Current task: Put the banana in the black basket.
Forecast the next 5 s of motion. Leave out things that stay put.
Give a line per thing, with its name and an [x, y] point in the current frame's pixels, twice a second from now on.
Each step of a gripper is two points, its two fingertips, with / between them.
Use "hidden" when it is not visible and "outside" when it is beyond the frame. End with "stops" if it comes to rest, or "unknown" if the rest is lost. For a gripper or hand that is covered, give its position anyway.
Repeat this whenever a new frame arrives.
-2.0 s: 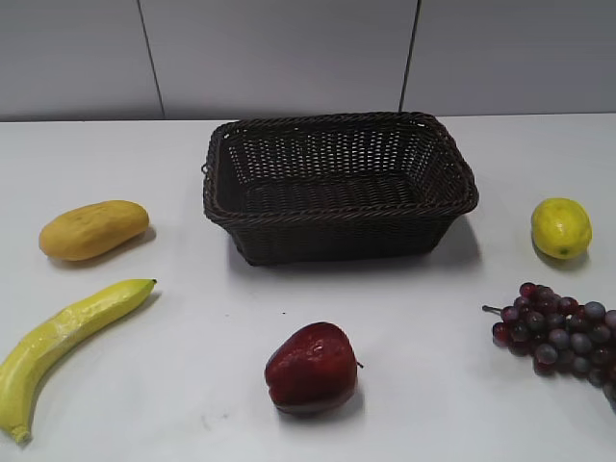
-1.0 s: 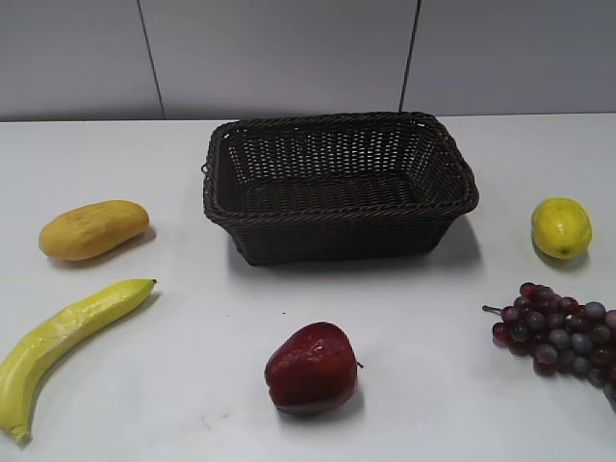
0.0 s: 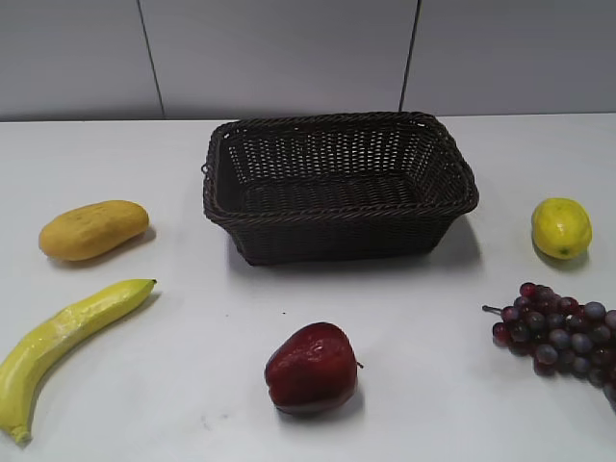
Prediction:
yellow banana: [60, 344] [60, 344] [60, 344] [60, 344] [60, 344] [59, 342] [56, 336] [57, 230] [110, 95] [247, 75] [332, 131]
robot's left gripper: outside outside outside [14, 295]/[55, 329] [42, 315]/[78, 348] [46, 335]/[81, 367] [51, 344]/[69, 361] [36, 225]/[54, 244] [101, 78]/[113, 105] [240, 61]/[246, 88] [334, 116]/[335, 142]

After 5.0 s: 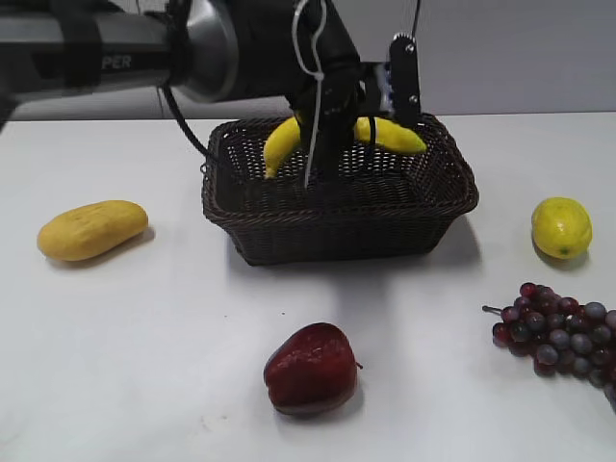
yellow banana: [339, 136] [352, 155] [345, 188] stops
robot's left gripper: [334, 122]/[335, 148] [347, 133]/[349, 165] [288, 88]/[306, 135] [153, 50]/[194, 78] outside outside outside outside stops

